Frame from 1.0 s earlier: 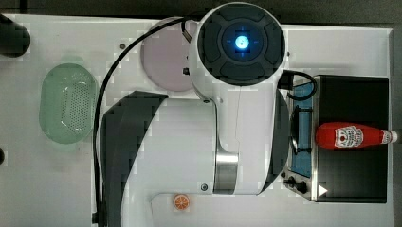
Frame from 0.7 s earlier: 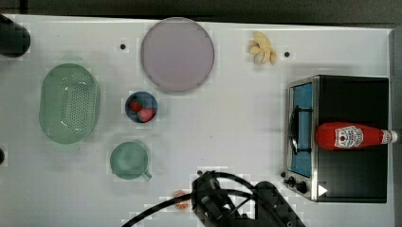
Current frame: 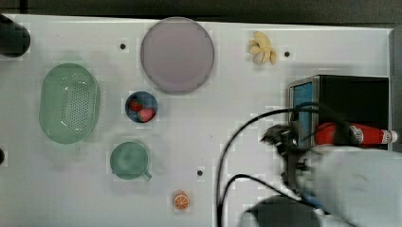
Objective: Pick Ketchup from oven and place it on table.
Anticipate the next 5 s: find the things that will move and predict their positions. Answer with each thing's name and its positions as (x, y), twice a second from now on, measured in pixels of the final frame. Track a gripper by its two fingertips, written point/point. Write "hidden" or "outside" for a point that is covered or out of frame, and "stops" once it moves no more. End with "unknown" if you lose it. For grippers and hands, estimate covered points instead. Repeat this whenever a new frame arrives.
red ketchup bottle: (354, 136) (354, 136) (354, 136) (355, 136) (356, 136) (316, 134) (267, 132) (219, 129) (224, 125) stops
robot gripper: (277, 134)/(283, 169) (341, 118)/(343, 152) (362, 119)/(362, 151) (361, 122)/(362, 148) (360, 126)/(361, 146) (319, 124)/(321, 143) (270, 121)/(273, 140) (221, 119)/(226, 137) (225, 116)/(228, 132) (226, 116)/(230, 135) (226, 110)/(232, 135)

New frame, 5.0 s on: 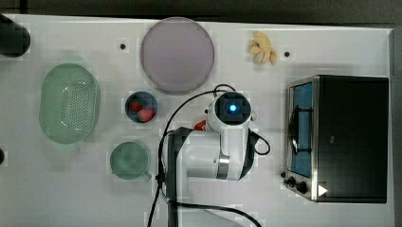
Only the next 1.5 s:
robot gripper: (225, 111)/(231, 135) (233, 100)/(240, 130) (241, 89)/(248, 125) (245, 83)/(253, 122)

